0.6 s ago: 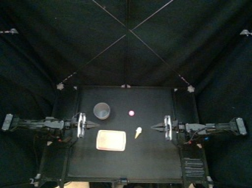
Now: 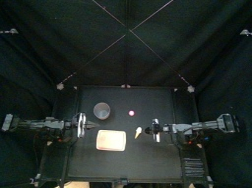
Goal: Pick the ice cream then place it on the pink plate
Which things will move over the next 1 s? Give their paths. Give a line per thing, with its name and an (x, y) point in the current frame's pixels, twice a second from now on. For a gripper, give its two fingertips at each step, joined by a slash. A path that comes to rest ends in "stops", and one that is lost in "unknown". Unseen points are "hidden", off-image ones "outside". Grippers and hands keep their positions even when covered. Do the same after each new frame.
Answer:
right gripper: (144, 131)/(144, 130) (142, 135)/(141, 123) (138, 133)/(137, 123)

